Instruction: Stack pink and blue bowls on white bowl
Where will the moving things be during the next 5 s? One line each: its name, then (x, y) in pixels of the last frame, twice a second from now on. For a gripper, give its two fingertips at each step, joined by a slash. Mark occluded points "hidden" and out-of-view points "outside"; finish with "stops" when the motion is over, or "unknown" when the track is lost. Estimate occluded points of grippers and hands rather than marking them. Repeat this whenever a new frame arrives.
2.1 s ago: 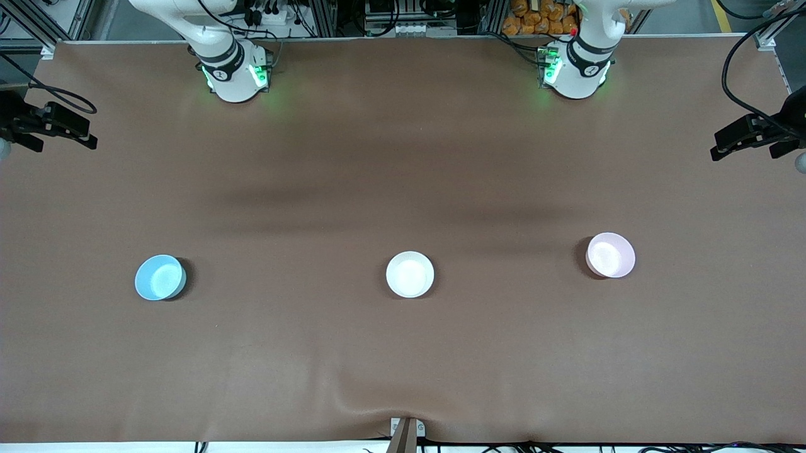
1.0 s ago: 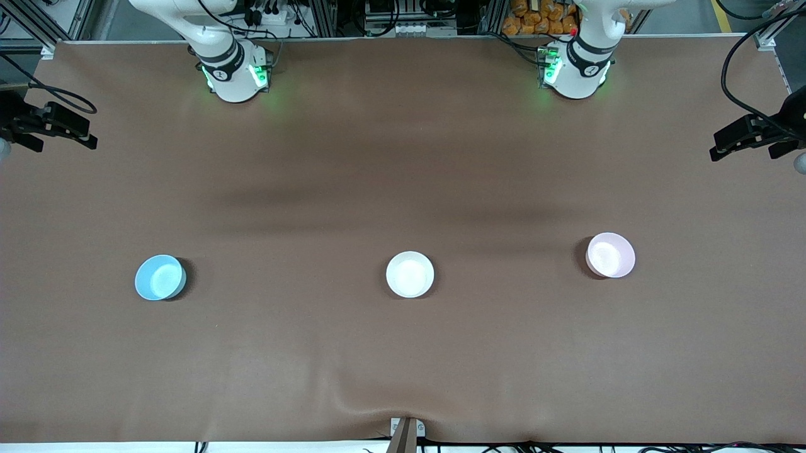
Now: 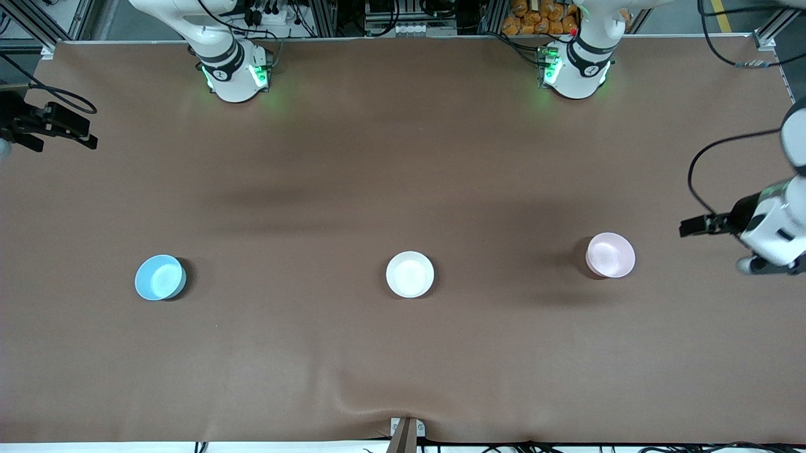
pink bowl: (611, 255) (611, 255) (611, 255) (611, 255) (611, 255) (611, 255) (610, 257) (608, 260) (606, 264) (577, 274) (502, 271)
robot's left gripper: (683, 234)/(728, 230) (652, 259)/(691, 257) (637, 259)/(673, 258) (624, 263)/(653, 264) (627, 260)/(651, 262) (626, 261)/(642, 262) (628, 261)/(638, 262) (631, 261)/(636, 262) (629, 265)/(630, 265) (604, 274)/(605, 274) (525, 267)/(526, 267)
robot's right gripper: (45, 147)/(94, 144) (46, 144)/(96, 141) (47, 144)/(96, 141) (48, 144)/(97, 142) (49, 145)/(98, 142) (49, 149)/(98, 146) (42, 158)/(93, 155) (40, 162)/(91, 160) (36, 161)/(87, 158) (37, 162)/(88, 159) (39, 175)/(90, 173)

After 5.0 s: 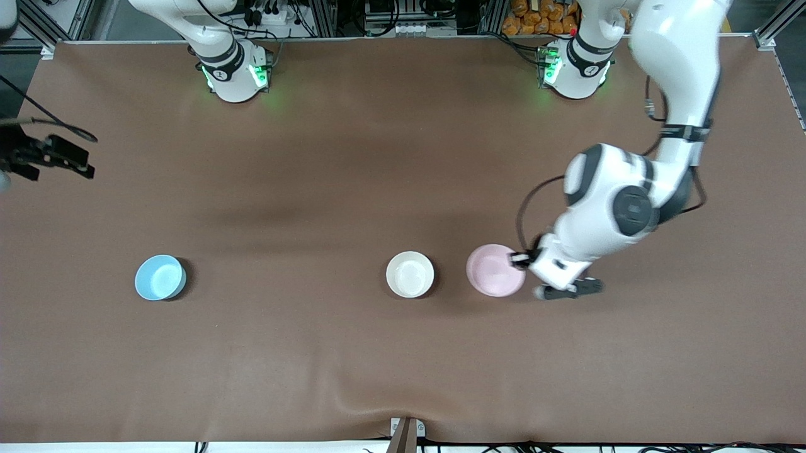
pink bowl: (496, 271) (447, 266) (412, 264) (411, 269) stops
blue bowl: (160, 277) (160, 277) (160, 277) (160, 277) (160, 276) (160, 275) (161, 274) (161, 273) (164, 275) (204, 270) (284, 266)
robot's left gripper: (518, 266)/(519, 266) (454, 261)/(455, 261) (433, 259)/(434, 258) (433, 264)/(434, 264) (433, 267)/(434, 267) (432, 268)/(433, 268) (426, 272)/(439, 269) (427, 279)/(460, 271) (492, 293)/(530, 285) (586, 289)/(627, 282) (649, 212)/(698, 208)
robot's right gripper: (41, 178)/(91, 176) (60, 215)/(105, 216) (84, 244)/(123, 246) (106, 268)/(141, 270) (118, 272)/(152, 274) (124, 270)/(150, 272) (138, 271)/(148, 272) (143, 271)/(145, 272) (142, 276)/(143, 276) (184, 271)/(185, 271) (268, 261)/(269, 261)

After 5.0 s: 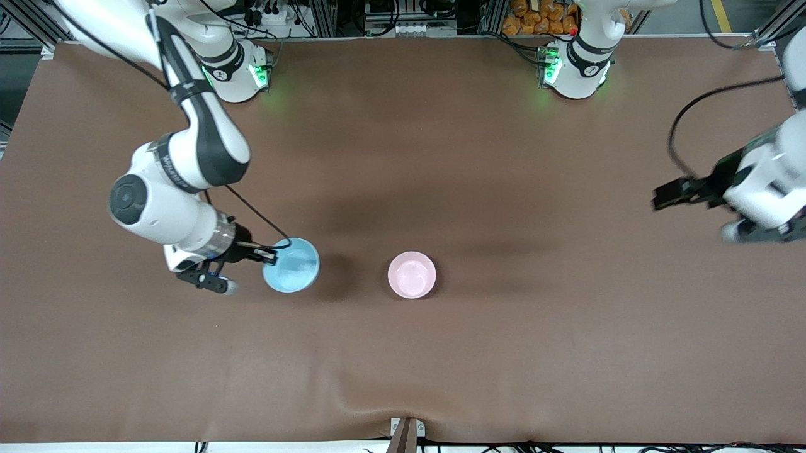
blue bowl: (291, 266) (347, 272) (384, 273) (398, 271) (407, 270) (408, 271) stops
robot's left gripper: (655, 207)/(705, 204) (702, 152)/(755, 149) (706, 135)/(759, 131) (708, 139)/(763, 137) stops
robot's right gripper: (272, 261)/(273, 261) (330, 263)/(331, 263) (367, 264)/(368, 265) (383, 261)/(384, 261) (391, 258)/(392, 259) (393, 259)/(394, 260) (392, 261)/(395, 263) (383, 256)/(404, 272) (346, 273)/(372, 293) (229, 270)/(263, 280) (123, 216)/(162, 217)

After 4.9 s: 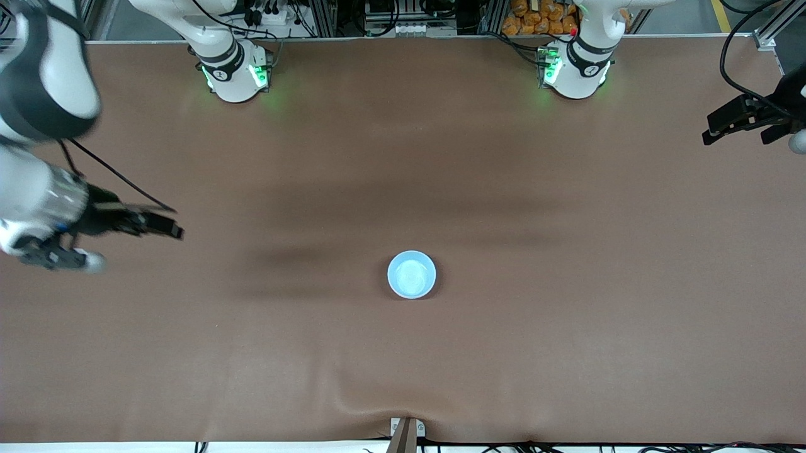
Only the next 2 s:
robot's right gripper: (141, 230)/(179, 232) (86, 180)/(132, 178) (68, 140)/(118, 138) stops

